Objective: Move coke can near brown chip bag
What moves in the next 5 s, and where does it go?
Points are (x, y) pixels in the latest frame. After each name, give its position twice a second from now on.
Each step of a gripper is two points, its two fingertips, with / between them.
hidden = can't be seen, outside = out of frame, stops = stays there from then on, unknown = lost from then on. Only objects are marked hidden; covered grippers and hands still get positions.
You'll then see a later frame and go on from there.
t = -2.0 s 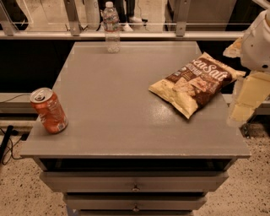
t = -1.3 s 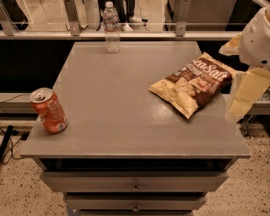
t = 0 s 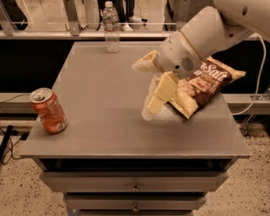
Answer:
red coke can: (49, 111) (49, 111) (49, 111) (49, 111) (49, 111) (49, 111) (49, 111) (49, 108) (49, 100) (63, 91) (93, 84)
robot gripper: (146, 117)/(134, 67) (136, 115)/(126, 65) (108, 111)/(102, 60) (86, 111)/(82, 63) (76, 121)/(73, 75) (69, 126)/(66, 80) (62, 130)/(60, 85) (55, 124)/(52, 92) (54, 108)/(54, 93) (68, 101)/(68, 84) (97, 94)/(98, 78)

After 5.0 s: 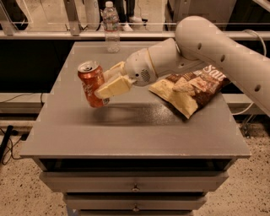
red coke can: (93, 84) (97, 79) (120, 55) (143, 37) (158, 39) (161, 47) (164, 54) (163, 58) (156, 62) (135, 59) (134, 59)
robot gripper: (97, 94)/(98, 78) (101, 89)/(102, 73) (124, 66)/(125, 50) (147, 47)/(148, 32) (160, 49)/(162, 35) (163, 56)/(165, 44) (165, 62)/(168, 50) (166, 67)/(168, 54) (163, 73)/(167, 58) (167, 83)/(176, 53) (165, 80)/(176, 48)

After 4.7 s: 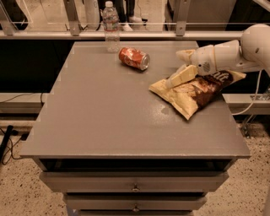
red coke can: (134, 59) (134, 59) (134, 59) (134, 59) (133, 59) (134, 59) (133, 59) (135, 58) (137, 56) (140, 56) (148, 61)
robot gripper: (168, 84)/(177, 54) (163, 78)/(175, 45) (153, 73)/(165, 44) (139, 69)/(151, 46) (124, 65)/(137, 49) (125, 65)/(137, 49) (129, 67)/(140, 51) (135, 64)/(141, 54) (137, 62)/(143, 51) (141, 62)/(146, 51) (149, 68)/(154, 57)

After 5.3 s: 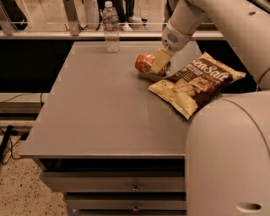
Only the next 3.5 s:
red coke can: (153, 65) (154, 69) (154, 69) (164, 63) stops
robot gripper: (154, 71)/(159, 60) (156, 76)/(162, 63) (156, 79)/(166, 61) (154, 81)/(170, 55) (157, 78)/(172, 52) (171, 66)/(185, 34) (186, 58)/(203, 19) (196, 56)/(214, 19)

